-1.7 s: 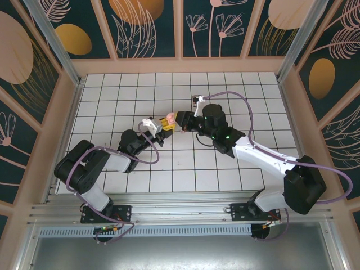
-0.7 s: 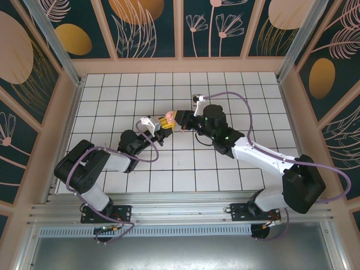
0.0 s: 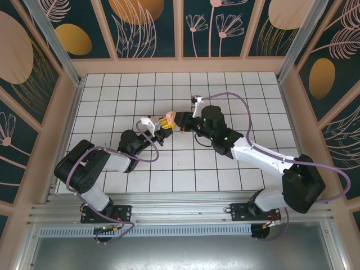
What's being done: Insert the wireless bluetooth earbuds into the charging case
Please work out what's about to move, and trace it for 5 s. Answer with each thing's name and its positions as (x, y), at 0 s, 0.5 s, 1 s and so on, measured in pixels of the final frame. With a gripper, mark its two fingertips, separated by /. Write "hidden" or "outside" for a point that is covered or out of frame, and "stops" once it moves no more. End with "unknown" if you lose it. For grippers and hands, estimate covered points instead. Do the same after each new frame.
robot's right gripper: (174, 114)/(176, 114) (174, 116)/(176, 116) (172, 118)/(177, 117) (178, 112)/(183, 112) (174, 117)/(177, 117) (173, 115)/(177, 116) (174, 114)/(177, 115) (172, 115)/(175, 115) (170, 116)/(172, 116) stops

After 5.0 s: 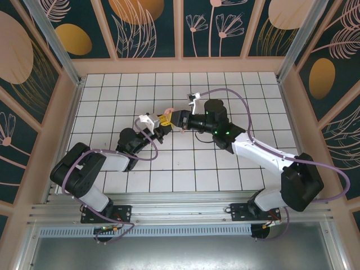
robot's left gripper: (171, 117)/(173, 119) (172, 118)/(174, 120) (172, 117)/(173, 119) (172, 117)/(173, 119) (171, 117)/(173, 119) (172, 118)/(174, 120) (172, 118)/(174, 120) (172, 118)/(174, 120) (173, 120)/(175, 122) (175, 124)/(176, 126) (176, 124)/(177, 126)
robot's right gripper: (169, 116)/(172, 116) (168, 115)/(171, 116) (169, 113)/(173, 114) (171, 110)/(175, 110) (168, 112)/(171, 113) (166, 113)/(170, 113) (169, 114)/(171, 114) (169, 115)/(171, 115) (170, 117)/(172, 117) (171, 121)/(173, 120) (174, 123)/(176, 121)

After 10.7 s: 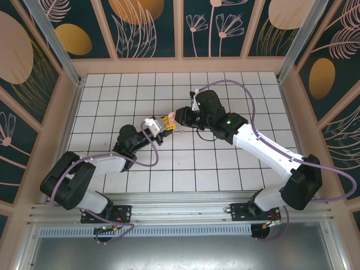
pink charging case: (172, 118) (172, 117) (172, 117) (172, 117) (172, 116) (172, 117) (172, 118) (172, 118) (166, 116) (154, 117) (147, 117)
pink earbud: (173, 118) (172, 118) hidden hidden (173, 117) (173, 117) (174, 118) (174, 118) (168, 116) (156, 116) (149, 117)
robot's left gripper: (173, 120)/(175, 123) (173, 120)/(175, 122) (173, 120)/(175, 122) (173, 120)/(175, 122) (173, 119)/(175, 122) (173, 119)/(175, 122) (173, 120)/(175, 123) (174, 121)/(175, 123) (170, 119)/(172, 121) (153, 120)/(155, 122) (149, 121)/(151, 122)
robot's right gripper: (176, 116)/(178, 117) (174, 117)/(178, 118) (173, 115)/(181, 117) (176, 114)/(183, 116) (176, 114)/(184, 116) (176, 116)/(183, 118) (177, 115)/(184, 117) (177, 119)/(184, 121) (185, 110)/(192, 113) (183, 117)/(191, 118) (183, 126)/(189, 127)

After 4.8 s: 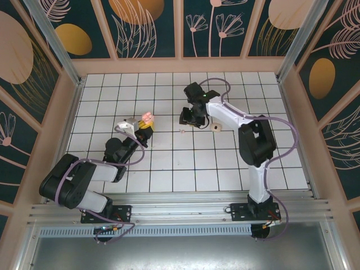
pink earbud: (182, 131) (182, 131) (182, 131) (183, 132) hidden hidden hidden hidden hidden (188, 159) (188, 159)
robot's right gripper: (183, 123)/(190, 125) (183, 129)/(188, 130) (182, 130)/(186, 131) (182, 133)/(186, 133) (183, 133)/(186, 134) (190, 136)/(192, 134) (191, 151)/(193, 148) (192, 158)/(193, 156) (189, 157)/(191, 151) (185, 140)/(191, 139) (187, 153)/(193, 156)

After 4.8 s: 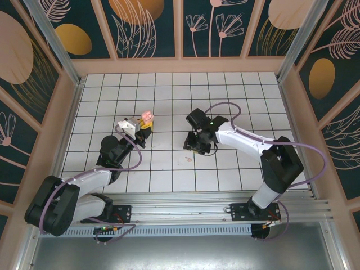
robot's right gripper: (188, 149)/(194, 151) (187, 156)/(193, 158) (188, 159)/(193, 161) (188, 159)/(192, 160) (191, 159)/(195, 159) (191, 162)/(193, 160) (190, 167)/(194, 161) (188, 154)/(195, 154) (187, 160)/(193, 163) stops

